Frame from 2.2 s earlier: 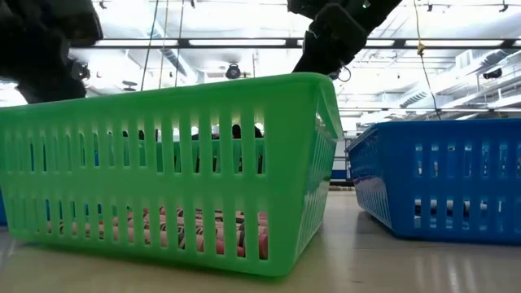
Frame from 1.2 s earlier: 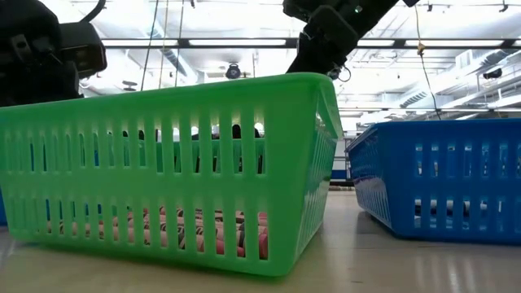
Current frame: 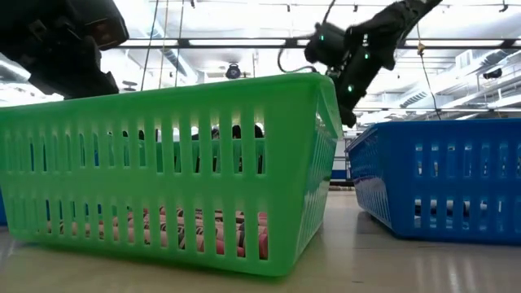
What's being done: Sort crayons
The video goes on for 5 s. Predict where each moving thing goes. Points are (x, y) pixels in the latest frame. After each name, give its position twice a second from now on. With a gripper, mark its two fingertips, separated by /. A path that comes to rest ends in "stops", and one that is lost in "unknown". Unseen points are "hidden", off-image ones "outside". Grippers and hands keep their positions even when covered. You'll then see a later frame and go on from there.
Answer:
robot's left gripper: (138, 125)/(133, 118) (143, 129)/(139, 123) (145, 129)/(142, 123) (146, 129)/(142, 124) (147, 128)/(143, 123) (152, 120)/(148, 114) (158, 121)/(155, 116) stops
robot's right gripper: (304, 151)/(303, 150) (326, 161)/(327, 160) (337, 182)/(337, 181) (347, 195)/(347, 193) (342, 191)/(342, 191) (326, 170)/(326, 169) (294, 145)/(294, 145) (276, 112)/(276, 112) (319, 114)/(318, 115) (404, 111)/(403, 112) (433, 144)/(430, 145)

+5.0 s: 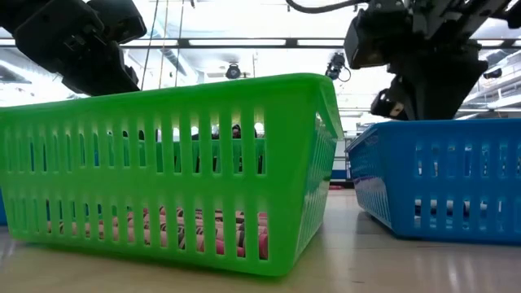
robot's right gripper: (433, 144)/(430, 145) (431, 144)/(423, 150) (368, 133)/(365, 135) (331, 164)/(330, 163) (330, 163)/(330, 162) (317, 178)/(318, 176) (324, 190)/(324, 189) (329, 193)/(328, 192) (326, 194)/(324, 193) (324, 180)/(323, 179) (337, 187)/(334, 186)

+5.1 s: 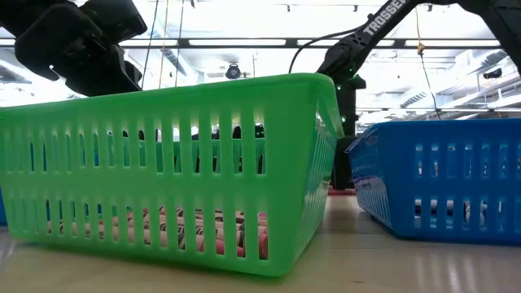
pink crayon: (340, 191) (340, 191) (340, 184) (339, 173) hidden hidden hidden hidden hidden hidden (147, 78)
robot's left gripper: (162, 118)/(157, 116) (162, 117)/(158, 115) (162, 117)/(158, 115) (170, 114)/(167, 111) (205, 101)/(206, 99) (217, 82)/(219, 80) (221, 74)/(223, 72) (222, 72)/(224, 70) (223, 72)/(223, 71) (220, 68)/(220, 67) (140, 65)/(138, 61)
robot's right gripper: (339, 192)/(335, 191) (341, 196)/(339, 196) (338, 192)/(337, 192) (311, 160)/(310, 160) (272, 136)/(272, 136) (244, 108)/(243, 108) (231, 92)/(231, 92) (224, 82)/(224, 82) (224, 82)/(224, 82) (242, 78)/(242, 77) (279, 79)/(280, 78)

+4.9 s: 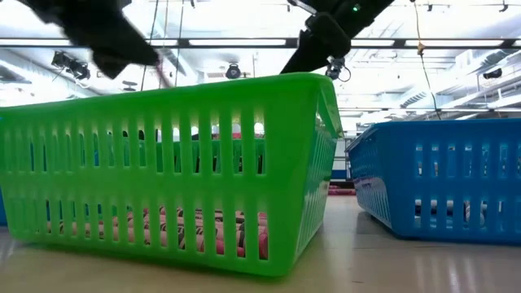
pink crayon: (164, 79) (98, 78) (107, 96) hidden hidden hidden hidden hidden hidden hidden hidden
red crayon: (343, 192) (343, 192) (343, 192) (343, 192) (343, 192) (343, 192) (343, 192) (343, 192) (342, 192) (341, 191) (333, 188)
robot's left gripper: (161, 61)/(160, 58) (97, 54)/(94, 49) (105, 87)/(103, 85) (103, 90)/(100, 88) (108, 107)/(105, 105) (104, 105)/(94, 98) (115, 96)/(106, 88) (125, 98)/(118, 92) (140, 89)/(132, 83) (149, 89)/(143, 83) (165, 96)/(163, 91)
robot's right gripper: (277, 81)/(277, 81) (276, 75)/(277, 74) (276, 76)/(277, 75) (276, 76)/(277, 76) (275, 78)/(276, 78) (280, 96)/(281, 95) (311, 145)/(311, 144) (335, 179)/(335, 178) (353, 196)/(352, 194) (353, 194)/(353, 194) (333, 179)/(333, 179)

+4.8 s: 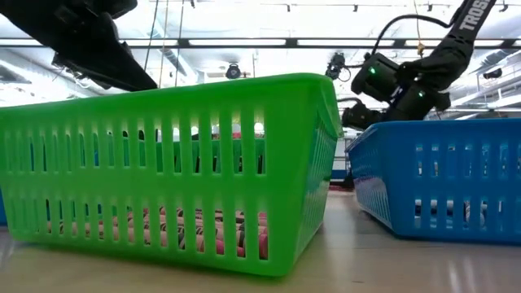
robot's left gripper: (158, 93)/(155, 87) (171, 98)/(170, 94) (175, 93)/(173, 90) (175, 94)/(173, 90) (175, 94)/(173, 91) (175, 94)/(172, 91) (175, 94)/(172, 91) (175, 94)/(172, 91) (175, 96)/(173, 94) (178, 101)/(177, 99) (191, 101)/(194, 98)
robot's right gripper: (343, 188)/(343, 188) (323, 165)/(323, 164) (322, 165)/(323, 164) (328, 182)/(328, 180) (336, 191)/(335, 189) (340, 191)/(339, 190) (336, 192)/(336, 191) (336, 188)/(336, 188) (317, 167)/(317, 167) (282, 140)/(282, 140) (264, 124)/(263, 124)

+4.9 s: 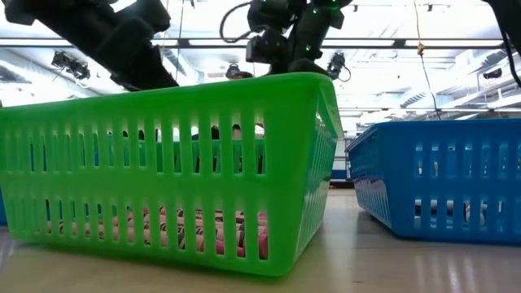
robot's left gripper: (186, 104)/(189, 102) (200, 92)/(203, 88) (208, 82)/(212, 78) (210, 81)/(211, 79) (210, 81)/(210, 80) (190, 85)/(190, 83) (107, 86)/(105, 82) (107, 133)/(106, 131) (111, 158)/(109, 158) (112, 157)/(105, 155) (137, 86)/(127, 80)
robot's right gripper: (267, 126)/(267, 126) (247, 112)/(247, 111) (234, 101)/(234, 101) (227, 95)/(227, 95) (227, 95)/(227, 94) (259, 76)/(259, 76) (272, 94)/(273, 92) (264, 88)/(266, 87) (264, 88)/(265, 87) (266, 97)/(267, 96) (265, 122)/(266, 120)

